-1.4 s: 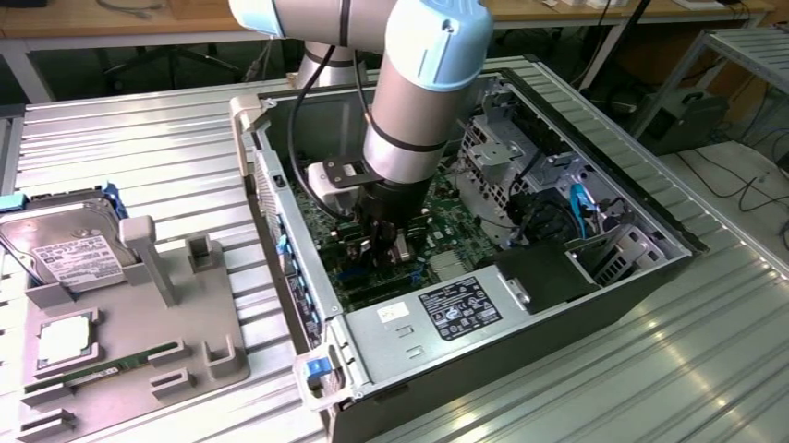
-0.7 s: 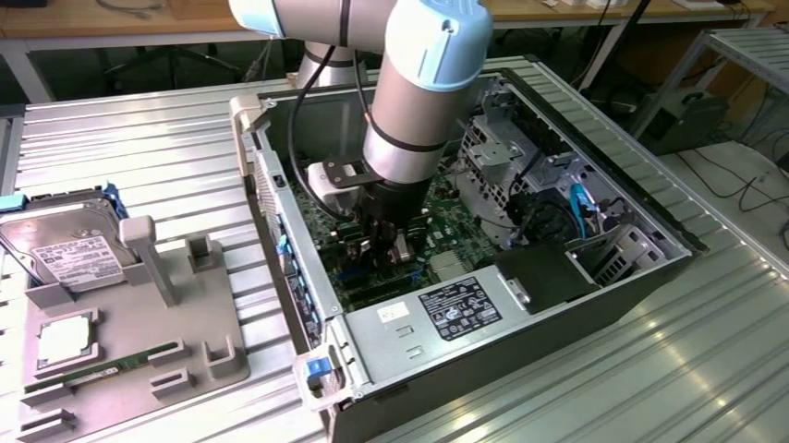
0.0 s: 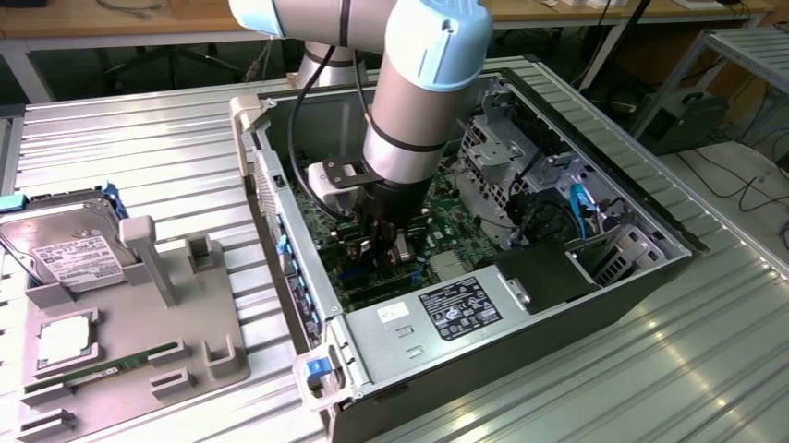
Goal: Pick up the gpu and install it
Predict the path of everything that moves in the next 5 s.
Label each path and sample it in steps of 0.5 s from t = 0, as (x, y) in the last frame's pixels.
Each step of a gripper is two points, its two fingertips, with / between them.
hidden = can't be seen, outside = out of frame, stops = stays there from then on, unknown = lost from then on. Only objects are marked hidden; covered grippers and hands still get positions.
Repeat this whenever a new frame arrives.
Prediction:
gripper: (366, 256)/(371, 268) (366, 257)/(371, 269) (366, 258)/(371, 270) (366, 258)/(371, 270) (365, 258)/(370, 270) (365, 255)/(372, 271) (366, 249)/(374, 266) (368, 242)/(376, 258) (371, 232)/(378, 249) (372, 226)/(380, 242) (374, 222)/(382, 238)

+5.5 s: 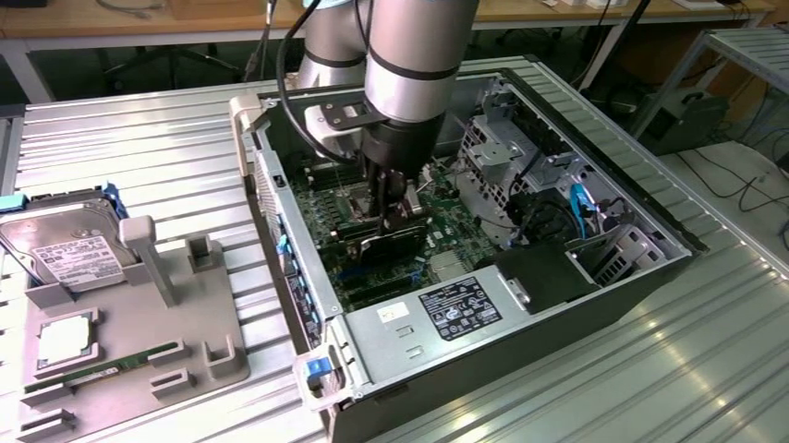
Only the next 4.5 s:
gripper: (377, 216)/(385, 232) (378, 214)/(386, 230) (382, 222)/(382, 222) (382, 222)/(382, 222) (382, 222)/(382, 222) (382, 222)/(382, 222) (376, 223)/(376, 224) (371, 225)/(371, 225) stops

